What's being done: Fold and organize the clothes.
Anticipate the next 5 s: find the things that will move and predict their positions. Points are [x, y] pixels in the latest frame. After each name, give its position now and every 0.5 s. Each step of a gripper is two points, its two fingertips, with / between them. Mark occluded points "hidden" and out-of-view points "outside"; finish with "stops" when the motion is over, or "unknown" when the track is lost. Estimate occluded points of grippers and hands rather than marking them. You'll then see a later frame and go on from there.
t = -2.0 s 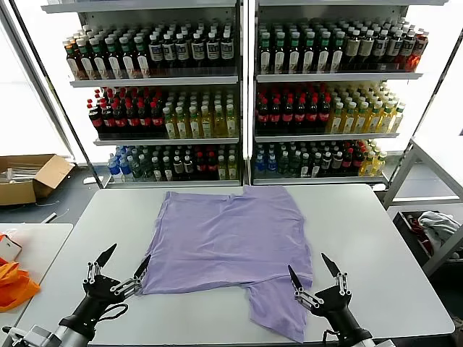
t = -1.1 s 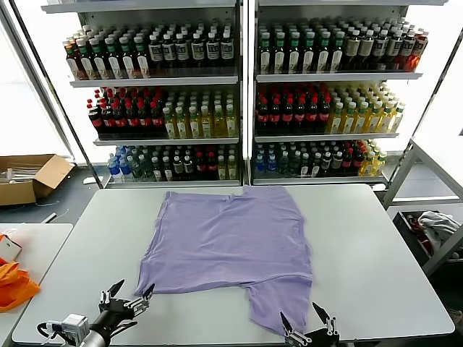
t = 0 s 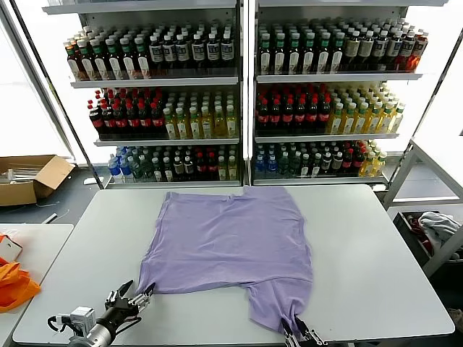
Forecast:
purple T-shirt: [234, 247] [235, 247] [236, 251] [233, 259] [231, 253] [230, 240] [230, 237] [231, 236] [230, 237] [230, 239] [229, 241]
robot's left gripper: [139, 287]/[158, 289] [151, 291]/[153, 291] [152, 295]/[153, 295] [139, 295]/[140, 295] [140, 276]/[142, 276] [147, 249]/[148, 249] [153, 235]/[157, 234] [137, 245]/[155, 243] [137, 260]/[160, 258] [148, 262]/[157, 262] [150, 267]/[152, 267]
robot's right gripper: [288, 325]/[282, 326] [287, 320]/[285, 320] [293, 325]/[291, 325] [288, 323]/[286, 324] [290, 278]/[288, 278] [290, 239]/[288, 239] [284, 224]/[276, 226] [308, 230]/[284, 234] [316, 260]/[290, 260] [301, 271]/[290, 271] [298, 275]/[296, 275]

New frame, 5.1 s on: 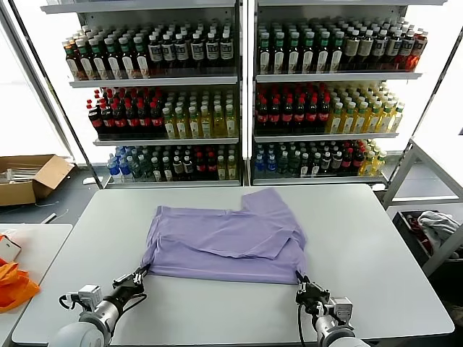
purple T-shirt: [229, 241] [227, 252] [225, 262] [223, 272] stops
robot's left gripper: [149, 268]/[150, 268] [141, 287]/[143, 287] [128, 309]/[135, 309] [100, 296]/[127, 297] [113, 256]/[141, 262] [129, 238]/[152, 243] [134, 231]/[156, 235] [143, 233]/[154, 235] [149, 237]/[151, 237] [147, 227]/[148, 228] [143, 233]/[144, 233]
robot's right gripper: [300, 276]/[297, 276] [304, 289]/[302, 290] [311, 297]/[299, 300] [324, 268]/[296, 277] [300, 225]/[275, 234] [281, 207]/[260, 214] [273, 205]/[253, 211] [266, 211]/[255, 214] [261, 213]/[259, 214] [259, 204]/[258, 204] [277, 210]/[275, 210]

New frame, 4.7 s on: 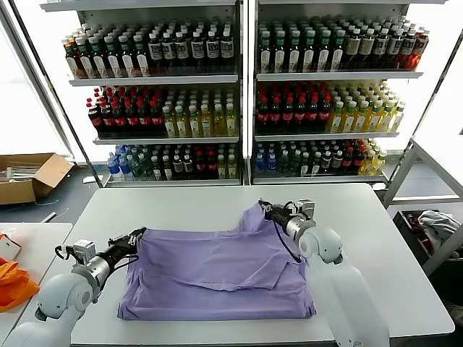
purple T-shirt: [221, 272] [221, 275] [223, 285] [224, 293] [224, 293] [225, 293] [212, 290] [147, 281] [165, 283] [180, 286] [182, 287]
robot's left gripper: [145, 227]/[147, 227] [141, 241]/[143, 241] [134, 278]/[135, 279] [119, 279]/[132, 282] [116, 287]/[146, 287] [140, 294]/[154, 294] [139, 282]/[141, 282] [70, 249]/[72, 249] [134, 242]/[136, 242] [191, 262]/[193, 263] [204, 270]/[215, 275]
robot's right gripper: [262, 203]/[261, 203] [290, 226]/[289, 226] [303, 273]/[302, 273] [326, 268]/[314, 269] [364, 259]/[333, 262] [376, 255]/[343, 257] [378, 250]/[345, 251] [373, 245]/[340, 247] stops

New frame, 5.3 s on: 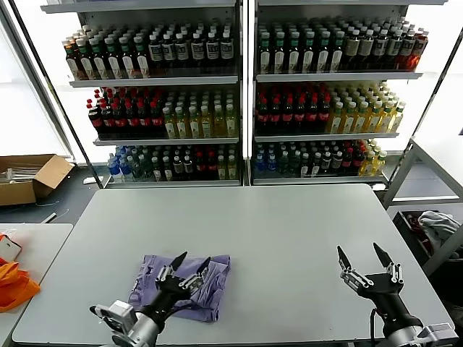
purple T-shirt: [182, 287] [182, 287] [182, 287] [182, 287] [159, 283] [79, 267] [106, 266] [171, 273] [214, 274] [222, 278] [217, 277]
robot's left gripper: [187, 253]/[209, 258] [125, 253]/[154, 253] [135, 276]/[162, 276] [152, 280]/[163, 280] [134, 275]/[136, 275] [46, 251]/[48, 250] [118, 249]/[120, 249] [212, 267]/[214, 267] [243, 262]/[252, 260] [204, 244]/[226, 239] [169, 235]/[193, 229]
robot's right gripper: [370, 247]/[336, 249] [364, 248]/[330, 251] [360, 252]/[327, 255] [359, 252]/[326, 255] [360, 253]/[327, 256] [354, 255]/[321, 258] [353, 260]/[320, 262] [343, 270]/[310, 274] [317, 277]/[286, 282] [284, 280]/[256, 281] [259, 288]/[247, 289]

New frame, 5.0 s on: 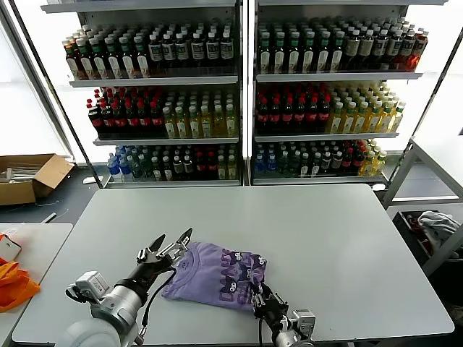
purple T-shirt: [217, 277] [233, 276] [243, 275] stops
robot's left gripper: [167, 235]/[192, 229] [155, 235]/[181, 229] [152, 240]/[178, 235] [155, 243]/[182, 238] [161, 244]/[188, 240] [160, 243]/[187, 240] [157, 243]/[185, 240] [146, 236]/[174, 233] [120, 231]/[150, 227] [108, 231]/[142, 229] [93, 233]/[128, 230]
robot's right gripper: [259, 288]/[248, 289] [271, 276]/[269, 276] [295, 256]/[283, 260] [287, 245]/[260, 252] [277, 258]/[251, 263] [257, 242]/[228, 250] [243, 256]/[216, 261] [282, 227]/[252, 231] [346, 232]/[313, 233] [356, 244]/[322, 245] [367, 249]/[331, 250]

